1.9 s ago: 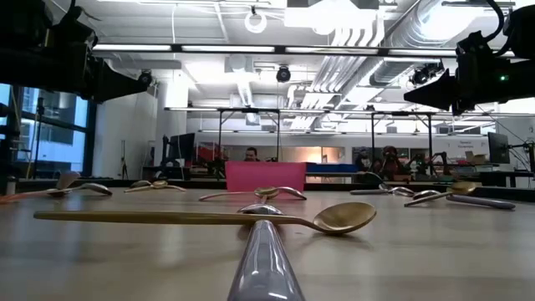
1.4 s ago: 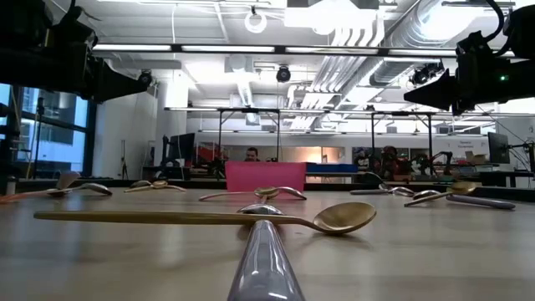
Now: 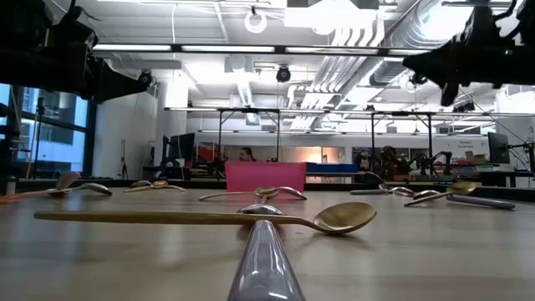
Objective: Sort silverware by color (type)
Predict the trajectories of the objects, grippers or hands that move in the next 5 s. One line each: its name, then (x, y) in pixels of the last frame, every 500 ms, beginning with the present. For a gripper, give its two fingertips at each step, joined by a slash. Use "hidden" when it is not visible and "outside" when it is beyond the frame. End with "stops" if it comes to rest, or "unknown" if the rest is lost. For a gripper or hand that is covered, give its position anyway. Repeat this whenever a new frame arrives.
silver spoon with orange handle: (253, 193) (253, 193) (253, 193) (253, 193) (253, 193) (256, 193) (267, 193) (287, 193) (308, 176) (365, 93) (522, 18)
robot's right gripper: (403, 60)/(403, 60) (371, 39)/(371, 39) (306, 80)/(307, 84) (274, 143)/(275, 144) (271, 182)/(271, 181) (274, 190)/(274, 189) (283, 194)/(283, 193) (299, 199)/(299, 199) (305, 187)/(305, 187) (359, 106)/(359, 106) outside

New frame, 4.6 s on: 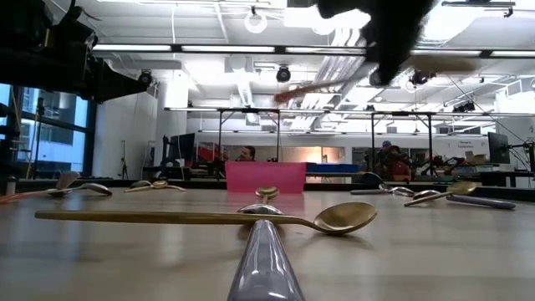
silver spoon with orange handle: (376, 77) (522, 18) hidden hidden hidden hidden hidden hidden hidden hidden hidden
robot's left gripper: (146, 88)/(146, 88) (146, 88)/(146, 88) (146, 88)/(146, 88) (146, 88)/(146, 88) (146, 88)/(146, 88) (146, 88)/(146, 88) (146, 88)/(146, 88) (146, 88)/(146, 88) (147, 84)/(147, 84) (151, 78)/(151, 78) (165, 91)/(165, 91)
robot's right gripper: (392, 81)/(392, 81) outside outside outside outside outside outside outside (325, 159)/(325, 159) (280, 88)/(280, 88) (279, 89)/(279, 89)

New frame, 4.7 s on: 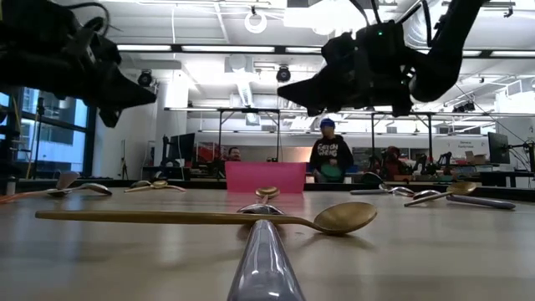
metal spoon with dark handle: (62, 186) (62, 186) (62, 186) (62, 186) (62, 186) (47, 185) (60, 142) hidden hidden hidden hidden
robot's left gripper: (156, 100)/(156, 100) (160, 90)/(159, 88) (100, 117)/(84, 109) (77, 165)/(43, 160) (81, 189)/(45, 193) (66, 202)/(57, 203) (96, 156)/(95, 156) outside outside outside outside
robot's right gripper: (279, 91)/(279, 91) (279, 88)/(279, 88) (279, 94)/(279, 94) (279, 94)/(279, 94) (280, 97)/(280, 97) (280, 97)/(280, 97) (280, 98)/(280, 98) (280, 103)/(280, 103) (279, 107)/(279, 107) stops

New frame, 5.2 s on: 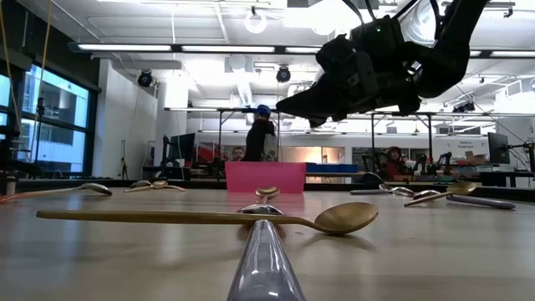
robot's left gripper: outside outside outside outside outside outside outside outside outside outside (30, 84)/(30, 84)

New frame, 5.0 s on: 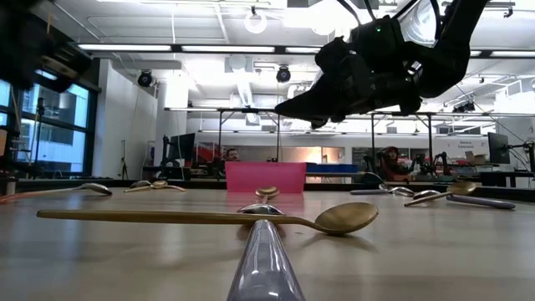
gold spoon: (443, 194) (443, 194) (443, 194) (443, 194) (443, 194) (443, 195) (428, 183) (371, 157) (285, 136) hidden hidden
robot's left gripper: (30, 84)/(30, 84) (144, 108)/(144, 108) (175, 117)/(175, 117) (177, 119)/(177, 119) (174, 123)/(174, 123) (173, 124)/(172, 124) (165, 123)/(165, 123) (169, 118)/(169, 118) (171, 112)/(171, 112) stops
robot's right gripper: (276, 110)/(276, 110) (273, 137)/(273, 137) (334, 160)/(334, 160) (418, 153)/(410, 151) (451, 200)/(437, 195) (440, 205)/(434, 203) (430, 200)/(429, 200) (349, 136)/(349, 136) (272, 130)/(272, 130) (264, 165)/(264, 165) (269, 170)/(268, 169)

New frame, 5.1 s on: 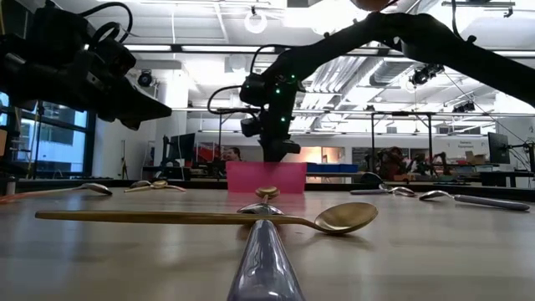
robot's left gripper: (171, 112)/(171, 112) (173, 114)/(173, 114) (170, 123)/(170, 123) (169, 130)/(169, 130) (167, 139)/(166, 139) (168, 166)/(163, 167) (169, 178)/(163, 181) (177, 181)/(171, 184) stops
robot's right gripper: (269, 170)/(267, 168) (254, 126)/(254, 126) (242, 110)/(242, 110) (289, 78)/(289, 78) (308, 36)/(308, 36) stops

